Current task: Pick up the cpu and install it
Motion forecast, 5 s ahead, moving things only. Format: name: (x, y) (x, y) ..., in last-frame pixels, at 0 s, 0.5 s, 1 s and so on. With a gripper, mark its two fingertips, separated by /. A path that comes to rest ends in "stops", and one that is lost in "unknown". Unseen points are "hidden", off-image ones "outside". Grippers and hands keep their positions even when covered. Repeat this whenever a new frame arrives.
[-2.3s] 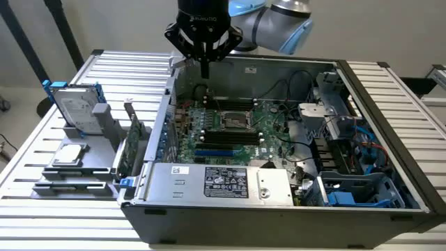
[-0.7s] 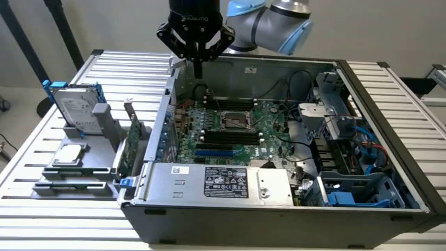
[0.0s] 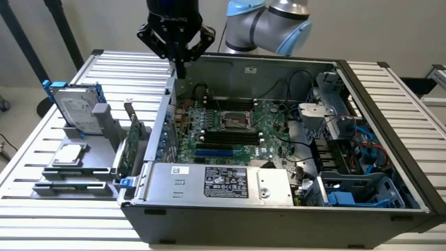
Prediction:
gripper: (184, 75)/(184, 75) (173, 77)/(172, 77) (161, 79)/(161, 79) (148, 81)/(147, 81) (136, 82)/(136, 82) (124, 84)/(124, 84) (112, 86)/(112, 86) (100, 87)/(100, 87) (88, 89)/(88, 89) (76, 90)/(76, 90) (65, 91)/(64, 91)

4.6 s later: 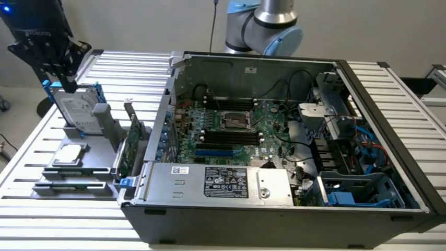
gripper: (74, 90)/(73, 90) (62, 92)/(62, 92) (52, 94)/(51, 93) (45, 95)/(44, 95) (44, 95)/(43, 95) (43, 95)/(43, 95) (43, 95)/(43, 95) (43, 95)/(43, 95) (47, 95)/(39, 95) (52, 95)/(34, 95) (57, 98)/(32, 97)

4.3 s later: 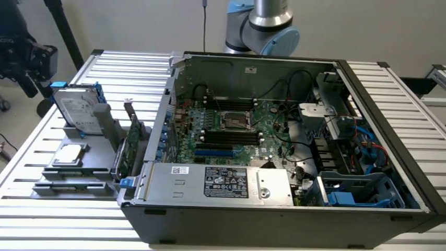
gripper: (49, 95)/(37, 95) (55, 97)/(33, 96) (59, 100)/(33, 100) (62, 103)/(36, 103) (64, 106)/(38, 107) (66, 109)/(40, 110) (67, 112)/(42, 113) (67, 114)/(42, 115) (68, 118)/(43, 119) (69, 123)/(44, 124) (70, 128)/(45, 128)

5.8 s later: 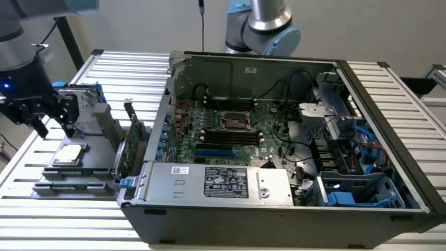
gripper: (71, 135)/(46, 135) (71, 140)/(47, 141) (71, 143)/(47, 144) (73, 146)/(49, 147) (76, 148)/(52, 149) (77, 150)/(54, 150) (78, 151)/(55, 152) stops

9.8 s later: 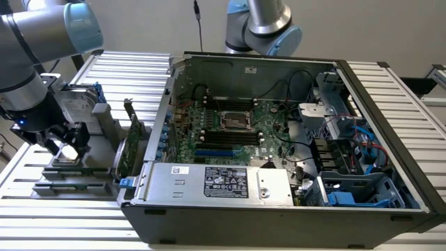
silver square CPU: (68, 153) (68, 153) (69, 153) (69, 153) (69, 153) (69, 153) (69, 153) (68, 152) (66, 150) (63, 146) (60, 140)
gripper: (82, 155)/(57, 154) (82, 155)/(57, 154) (82, 155)/(57, 154) (81, 156)/(60, 155) (80, 156)/(60, 155) (80, 156)/(60, 155) (80, 156)/(60, 155) (79, 155)/(60, 155) (78, 153)/(59, 153) (75, 149)/(55, 148) (73, 143)/(52, 142)

